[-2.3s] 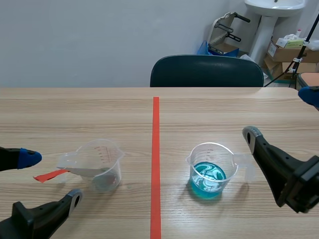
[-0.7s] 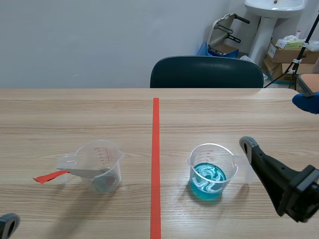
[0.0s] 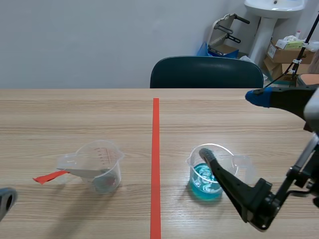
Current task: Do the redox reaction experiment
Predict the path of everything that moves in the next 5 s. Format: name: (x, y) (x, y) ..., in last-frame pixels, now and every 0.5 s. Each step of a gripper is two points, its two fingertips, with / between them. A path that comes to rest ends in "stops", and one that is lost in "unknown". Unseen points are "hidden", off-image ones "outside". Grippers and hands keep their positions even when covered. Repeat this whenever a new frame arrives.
metal strip with red tape tab: (82, 175) (82, 175) (82, 175) (82, 175) (82, 175) hidden (84, 171) (85, 151) (70, 109) (64, 95) (62, 88)
robot's left gripper: outside/(9, 180) outside/(9, 160) outside/(9, 160) outside/(9, 163) stops
robot's right gripper: (210, 139)/(254, 89) (137, 147)/(173, 85) (87, 176)/(112, 108) (53, 183)/(74, 120) (47, 168)/(66, 119) (51, 151)/(58, 133) (55, 142)/(55, 140) (60, 110)/(61, 109) (34, 53)/(35, 52) (21, 8)/(22, 7) (22, 10)/(24, 9)

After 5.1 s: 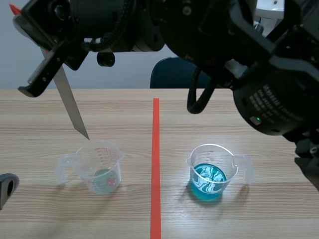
metal strip with red tape tab: (61, 87) (62, 87) (63, 87) (63, 87) (63, 87) (63, 87) (70, 91) (109, 95) (166, 98) (215, 102) (225, 112)
robot's right gripper: (22, 10)/(24, 9) (22, 10)/(24, 9) (22, 10)/(24, 9) (23, 10)/(24, 9) (23, 10)/(24, 9) (23, 10)/(24, 9) (23, 10)/(24, 9) (76, 27)/(76, 26) (162, 24)/(162, 23) (220, 36)/(220, 35) (226, 49)/(226, 48)

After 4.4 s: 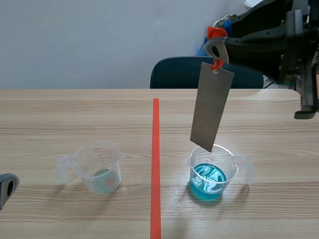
metal strip with red tape tab: (212, 100) (225, 113) stops
robot's left gripper: outside/(9, 165) outside/(9, 165) outside/(9, 165) outside/(9, 165) outside/(9, 165) outside/(9, 165) outside/(9, 165) outside/(9, 165) outside/(9, 165) outside/(9, 165) outside/(9, 157)
robot's right gripper: (214, 31)/(214, 30) (226, 48)/(226, 47) stops

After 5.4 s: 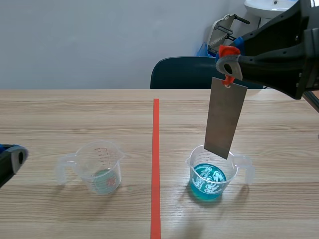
robot's left gripper: (22, 142)/(22, 142) (113, 136)/(113, 136) (164, 134)/(164, 134) (184, 149)/(184, 149) (188, 143)/(188, 143) (175, 155)/(175, 155) (144, 161)/(159, 174) (133, 150)/(172, 184) stops

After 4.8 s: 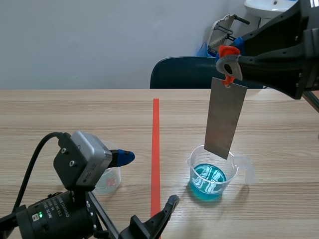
metal strip with red tape tab: (225, 112) (225, 111) (224, 111) (224, 111) (224, 111) (224, 115) (220, 124) (221, 135) (218, 155) (216, 164) (217, 163)
robot's right gripper: (226, 49)/(226, 47) (226, 49)/(226, 47) (226, 48)/(226, 46) (225, 47)/(226, 46) (225, 47)/(226, 46) (224, 53)/(225, 52) (218, 74)/(219, 73) (220, 87)/(220, 86) (216, 116)/(216, 115) (216, 126)/(216, 125) (216, 125)/(216, 124)

